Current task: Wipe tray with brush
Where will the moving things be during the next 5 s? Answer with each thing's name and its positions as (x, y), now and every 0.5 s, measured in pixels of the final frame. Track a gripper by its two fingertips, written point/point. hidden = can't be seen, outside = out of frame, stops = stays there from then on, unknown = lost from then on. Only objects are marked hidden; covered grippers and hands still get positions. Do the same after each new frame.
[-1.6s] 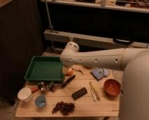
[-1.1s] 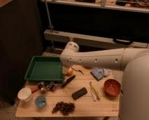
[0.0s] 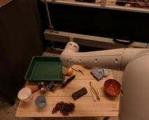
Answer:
robot's right gripper: (64, 72)/(70, 58) (64, 72)/(70, 58) (64, 72)/(70, 58) (66, 71)/(71, 57) (69, 65)/(73, 49) (68, 65)/(71, 48) (68, 76)/(70, 61) (68, 81)/(69, 66) (67, 82)/(68, 66) (65, 89)/(63, 73) (67, 91)/(65, 76)

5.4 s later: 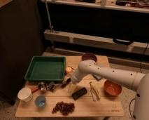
black-handled brush: (61, 84) (61, 84) (61, 83) (62, 83) (63, 81) (64, 78) (59, 72) (55, 66) (55, 64) (54, 67) (52, 68)
robot's right gripper: (68, 91)/(66, 76) (68, 89)/(65, 75) (66, 86)/(65, 79) (65, 85)/(65, 82) (65, 83)/(64, 80) (67, 79)/(66, 75) (63, 73)/(62, 70) (56, 66)/(55, 63) (55, 64)/(55, 62) (54, 67)/(54, 64) (51, 70)/(51, 67)

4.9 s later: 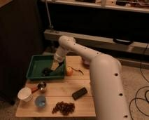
black-handled brush: (52, 69) (48, 67) (47, 65) (53, 62) (61, 62) (65, 67) (60, 71) (55, 69) (53, 65) (62, 63) (63, 68)
robot's right gripper: (52, 69)/(52, 67) (47, 69)/(47, 67) (46, 66)/(47, 63) (52, 63)/(52, 61) (59, 63)/(60, 60) (65, 67)/(65, 64) (60, 74)/(60, 71) (50, 71)/(50, 69) (51, 66)/(51, 64) (60, 63)/(60, 61) (62, 68)/(62, 65)

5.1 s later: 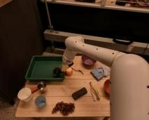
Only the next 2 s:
black-handled brush: (63, 70) (57, 74) (49, 69) (54, 64) (66, 63)
robot's right gripper: (62, 70)/(62, 67) (56, 76)/(55, 73) (49, 70)/(49, 68) (53, 64)/(53, 62) (64, 64)/(65, 62)

